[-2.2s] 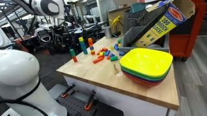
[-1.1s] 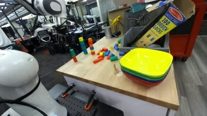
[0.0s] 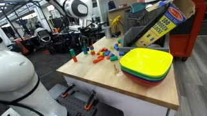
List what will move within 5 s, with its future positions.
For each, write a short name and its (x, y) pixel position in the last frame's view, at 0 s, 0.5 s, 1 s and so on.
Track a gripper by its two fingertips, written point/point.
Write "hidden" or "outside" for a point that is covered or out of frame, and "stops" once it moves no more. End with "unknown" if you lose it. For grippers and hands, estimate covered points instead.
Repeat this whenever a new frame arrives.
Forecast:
gripper: (88, 51)/(83, 48) (95, 54)/(90, 50) (100, 57)/(97, 52) (103, 59)/(102, 54) (106, 59)/(105, 53) (108, 59)/(107, 54) (109, 62)/(109, 57) (109, 61)/(109, 60) (108, 61)/(108, 60) (107, 62)/(106, 59) (111, 63)/(109, 59)

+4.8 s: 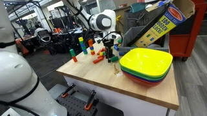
green cylinder block: (114, 59) (115, 59) (115, 59) (115, 59) (115, 59) (115, 59) (115, 59) (115, 59) (115, 59) (115, 59) (111, 57)
gripper: (110, 62)/(107, 59) (112, 63)/(110, 60) (111, 62)/(110, 61) (107, 59)/(107, 59) (107, 62)/(104, 60) (114, 60)/(107, 59) (116, 56)/(109, 56) (117, 58)/(109, 58) (115, 61)/(109, 60) (113, 61)/(111, 60) (110, 60)/(108, 59)

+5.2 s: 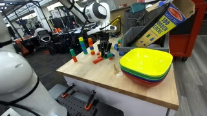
green cylinder block: (108, 56) (95, 51) (92, 50) (91, 50) (92, 53) (92, 57) (91, 61) (88, 62) (86, 64) (84, 65) (83, 66)
gripper: (106, 58)/(103, 57) (93, 52)/(90, 52) (88, 48)/(84, 49) (91, 48)/(87, 50) (92, 52)/(88, 53) (92, 56)/(88, 57) (90, 59)/(86, 59) (88, 61)/(84, 61) (86, 62)/(82, 61) (84, 63)/(80, 62) (83, 65)/(80, 64)

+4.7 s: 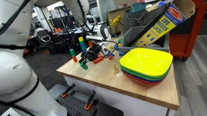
gripper: (83, 64)/(80, 63) (83, 66)/(80, 64) (83, 66)/(80, 65) (83, 67)/(79, 65) (83, 66)/(80, 65) (85, 66)/(79, 64) (88, 66)/(79, 62) (91, 65)/(83, 61) (92, 62)/(84, 58) (92, 59)/(84, 54) (95, 53)/(88, 49)

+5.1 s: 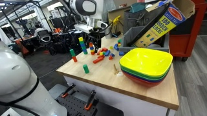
gripper: (96, 53)/(88, 49) (98, 51)/(91, 47) (99, 51)/(92, 48) (96, 55)/(90, 52) (97, 55)/(90, 52) (97, 55)/(91, 52) (97, 62)/(91, 58) (97, 62)/(91, 57) (96, 63)/(90, 59) (89, 68)/(83, 64) (85, 67)/(78, 64)

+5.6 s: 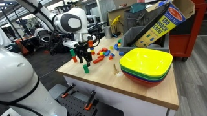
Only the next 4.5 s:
green cylinder block: (86, 69) (86, 69) (86, 69) (85, 68) (81, 62) (74, 54) (69, 48) (68, 47) stops
gripper: (89, 66)/(82, 63) (90, 70)/(84, 67) (89, 70)/(86, 69) (88, 70)/(86, 68) (84, 63)/(82, 62) (77, 55)/(75, 54) (72, 49)/(70, 48) (70, 46)/(69, 45) stops

